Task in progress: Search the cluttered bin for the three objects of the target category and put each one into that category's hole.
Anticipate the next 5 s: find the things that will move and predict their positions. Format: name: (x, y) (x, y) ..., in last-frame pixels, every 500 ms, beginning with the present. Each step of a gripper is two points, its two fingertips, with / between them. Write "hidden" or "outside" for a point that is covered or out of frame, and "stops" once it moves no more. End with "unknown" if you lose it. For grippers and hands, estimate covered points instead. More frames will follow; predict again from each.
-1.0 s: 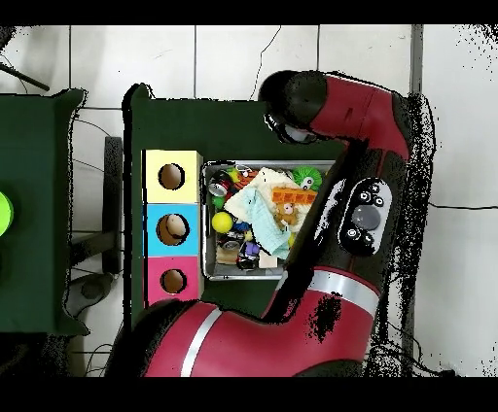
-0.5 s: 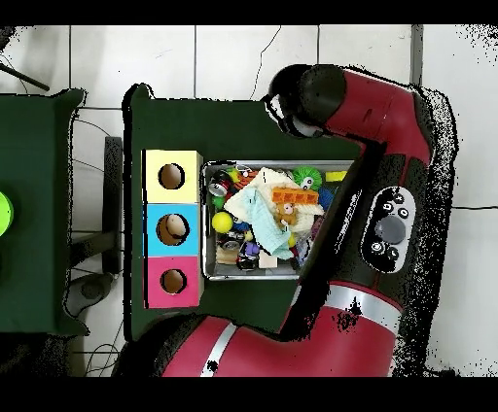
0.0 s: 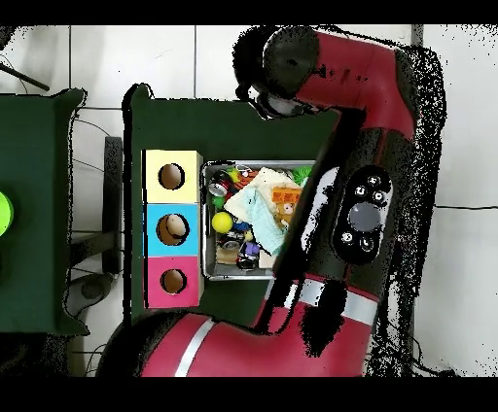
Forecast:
gripper: (305, 95)/(305, 95) (268, 86)/(268, 86) (247, 73)/(247, 73) (231, 64)/(231, 64) (206, 63)/(206, 63) (165, 79)/(165, 79) (166, 82)/(166, 82) (192, 79)/(192, 79) (221, 78)/(221, 78) (235, 81)/(235, 81) (226, 89)/(226, 89)

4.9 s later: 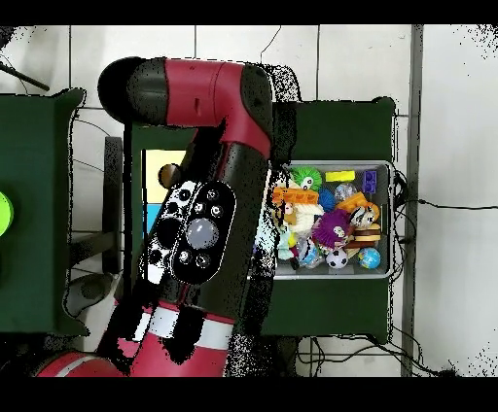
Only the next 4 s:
gripper: (230, 89)/(230, 89) (210, 91)/(210, 91) (198, 92)/(198, 92) (204, 93)/(204, 93) (215, 112)/(215, 112) (211, 125)/(211, 125) (194, 127)/(194, 127) (188, 128)/(188, 128) (184, 128)/(184, 128)

